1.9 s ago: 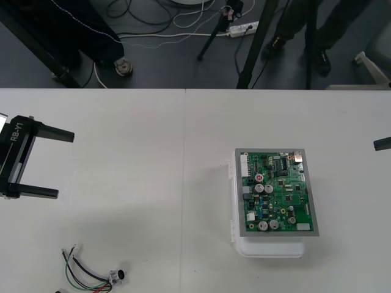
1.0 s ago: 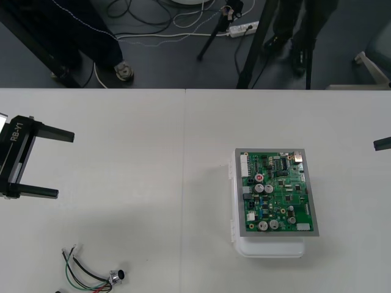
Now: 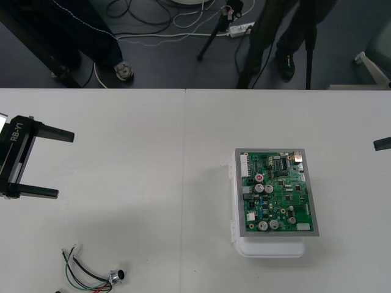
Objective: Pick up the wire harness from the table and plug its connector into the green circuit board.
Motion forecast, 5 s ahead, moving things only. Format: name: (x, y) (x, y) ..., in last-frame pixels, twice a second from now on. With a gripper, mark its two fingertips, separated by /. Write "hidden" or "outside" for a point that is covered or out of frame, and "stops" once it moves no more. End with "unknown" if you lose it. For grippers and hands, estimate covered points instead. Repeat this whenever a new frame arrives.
robot's left gripper: (54, 193)/(70, 144) (57, 199)/(72, 150) (58, 205)/(72, 158) (60, 235)/(85, 190) (65, 243)/(94, 218) (73, 250)/(102, 239) (85, 246)/(105, 252) (105, 249)/(115, 279) (101, 254)/(108, 290) (107, 240)/(109, 280) (105, 250)/(107, 290)
robot's right gripper: outside/(373, 148) outside/(373, 148) outside/(374, 148) outside/(374, 148) outside/(374, 148) (383, 212)/(364, 162) (377, 209)/(360, 159) (355, 204)/(346, 155) (355, 200)/(345, 150) (351, 204)/(341, 150) (346, 220)/(332, 164)

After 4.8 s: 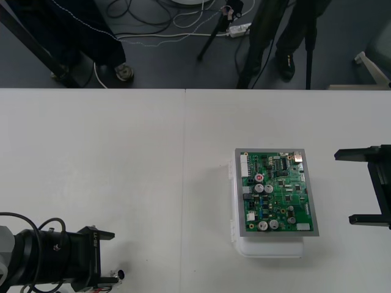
wire harness: (91, 277) (91, 277) (91, 277) (91, 277) (91, 277) (91, 277) (91, 277) (94, 264) (97, 251) (101, 237) (103, 224)
robot's left gripper: (107, 243)/(109, 283) (103, 257)/outside (101, 261)/outside (109, 272)/outside (112, 269)/outside (112, 270)/outside (112, 275)/(113, 288) (116, 266)/(117, 279) (121, 241)/(123, 253) (122, 230)/(125, 242) (121, 203)/(126, 214)
robot's right gripper: (348, 212)/(335, 156) (345, 229)/(332, 173) (339, 235)/(330, 181) (339, 236)/(330, 181) (340, 235)/(331, 181) (340, 235)/(332, 181) (337, 239)/(328, 184) (338, 238)/(329, 182) stops

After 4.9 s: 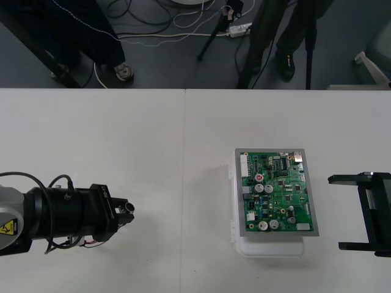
wire harness: (101, 224) (112, 226) (122, 228) (127, 225) (132, 221) (141, 209) (153, 190) (175, 176) (197, 167) (221, 171) (245, 171)
robot's left gripper: (123, 208)/(127, 219) (121, 195)/(127, 202) (134, 198)/(141, 197) (144, 198)/(150, 192) (146, 194)/(152, 182) (158, 188)/(162, 170) (176, 173)/(179, 153) (196, 169)/(199, 149) (212, 169)/(212, 151) (219, 172)/(216, 154) (224, 179)/(221, 161)

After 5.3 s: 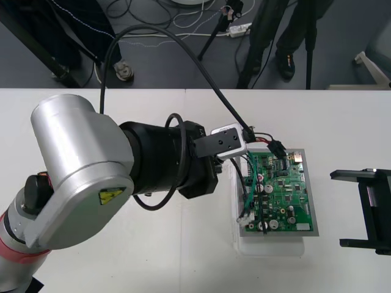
wire harness: (252, 173) (260, 171) (265, 159) (264, 153) (264, 150) (265, 150) (266, 150) (266, 150) (266, 150) (267, 149) (271, 146)
robot's left gripper: (212, 171)/(208, 156) (214, 166)/(211, 150) (219, 154)/(217, 139) (221, 148)/(218, 133) (223, 148)/(219, 133) (224, 148)/(221, 133) (225, 148)/(222, 133) (225, 148)/(222, 133) (225, 148)/(222, 133) (225, 148)/(222, 133) (231, 143)/(227, 128)
robot's right gripper: (340, 234)/(332, 176) (342, 232)/(335, 173) (345, 223)/(336, 163) (337, 189)/(335, 140) (319, 156)/(335, 121) (287, 140)/(313, 115) (273, 139)/(302, 116) (280, 137)/(312, 119) (272, 137)/(305, 125) (270, 138)/(304, 126) (268, 136)/(302, 123)

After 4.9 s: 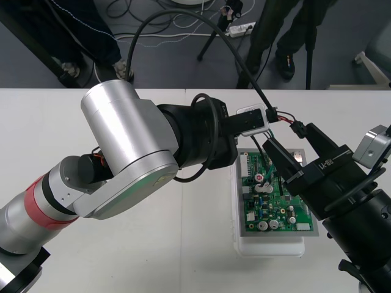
wire harness: (270, 146) (272, 143) (272, 143) (272, 143) (273, 143) (273, 144) (276, 147) (279, 146) (288, 150) (300, 155) (310, 159)
robot's left gripper: (229, 145)/(226, 130) (234, 141)/(230, 126) (234, 141)/(230, 126) (234, 141)/(230, 126) (234, 142)/(230, 127) (234, 142)/(230, 127) (237, 147)/(234, 131) (245, 157)/(239, 113) (241, 153)/(235, 109) (211, 154)/(207, 111) (188, 157)/(182, 115)
robot's right gripper: (268, 137)/(302, 124) (272, 128)/(307, 115) (279, 123)/(313, 111) (285, 121)/(308, 113) (295, 117)/(299, 116) (295, 117)/(299, 116) (295, 118)/(299, 116) (295, 118)/(299, 116) (307, 115)/(311, 113) (329, 132)/(332, 129) (345, 141)/(346, 136)

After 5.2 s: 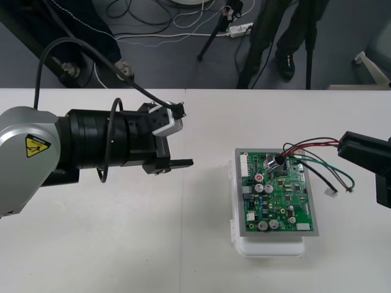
wire harness: (310, 161) (307, 164) (283, 164) (263, 158) (252, 155) (243, 154) (233, 153) (238, 151) (237, 150) (234, 152) (231, 154)
robot's left gripper: (187, 164)/(179, 121) (177, 154)/(168, 109) (175, 163)/(171, 113) (185, 167)/(182, 116) (182, 156)/(185, 117) (200, 150)/(208, 114) (218, 163)/(228, 120) (231, 172)/(244, 125) (229, 181)/(245, 133) (221, 183)/(240, 135) (228, 164)/(242, 118)
robot's right gripper: (341, 143)/(341, 138) (340, 150)/(339, 143) (310, 150)/(308, 143) (288, 135)/(287, 130) (269, 133)/(268, 127) (248, 127)/(248, 122) (245, 128)/(246, 123) (245, 126)/(245, 120) (244, 124)/(244, 119) (244, 124)/(244, 119) (245, 129)/(245, 124)

